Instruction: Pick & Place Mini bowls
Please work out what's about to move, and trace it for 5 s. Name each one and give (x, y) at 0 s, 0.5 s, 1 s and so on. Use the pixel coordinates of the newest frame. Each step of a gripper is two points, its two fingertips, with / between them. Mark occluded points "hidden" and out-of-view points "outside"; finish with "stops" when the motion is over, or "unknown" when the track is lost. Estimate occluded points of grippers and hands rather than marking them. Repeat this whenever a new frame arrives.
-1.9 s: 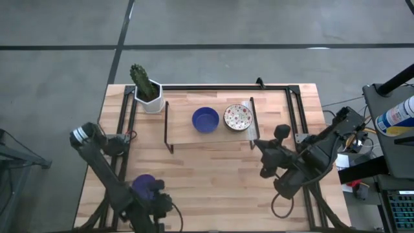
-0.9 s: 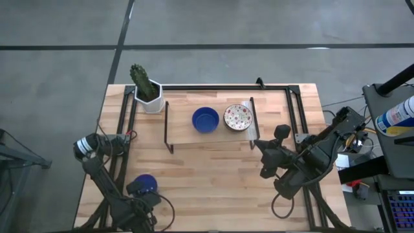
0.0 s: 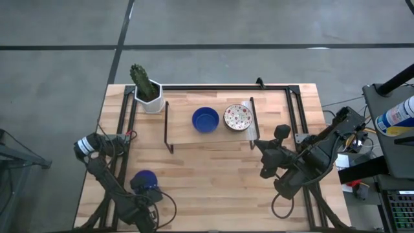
blue mini bowl: (146, 182) (158, 180) (184, 165) (199, 132) (203, 109) (205, 114) (205, 117) (205, 120) stops
robot's left gripper: (149, 194)/(149, 195) (159, 194)/(159, 195) (183, 182)/(183, 182) (199, 149)/(199, 149) (204, 124)/(204, 124) (205, 129)/(205, 129) (204, 129)/(204, 129) (205, 126)/(205, 129) (203, 130)/(203, 134) (199, 129)/(199, 133) (197, 147)/(197, 147)
robot's right gripper: (254, 141)/(254, 141) (251, 145)/(251, 145) (251, 150)/(251, 150) (250, 155)/(250, 155) (248, 157)/(248, 157) (247, 158)/(247, 158) (247, 159)/(247, 159) (247, 160)/(247, 160) (247, 161)/(247, 161) (247, 162)/(247, 162) (250, 167)/(250, 167)

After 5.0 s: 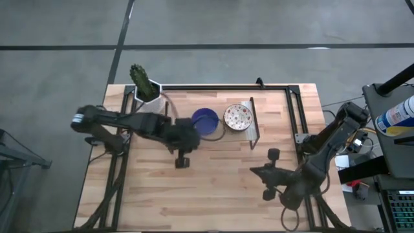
robot's left gripper: (197, 147)/(197, 147) (184, 164)/(184, 164) (164, 156)/(164, 156) (158, 154)/(158, 154) (159, 156)/(159, 156) (160, 156)/(160, 156) (161, 146)/(161, 146) stops
robot's right gripper: (250, 167)/(250, 167) (250, 177)/(250, 177) (259, 158)/(259, 158) (267, 152)/(267, 152) (267, 156)/(267, 156) (265, 152)/(265, 152) stops

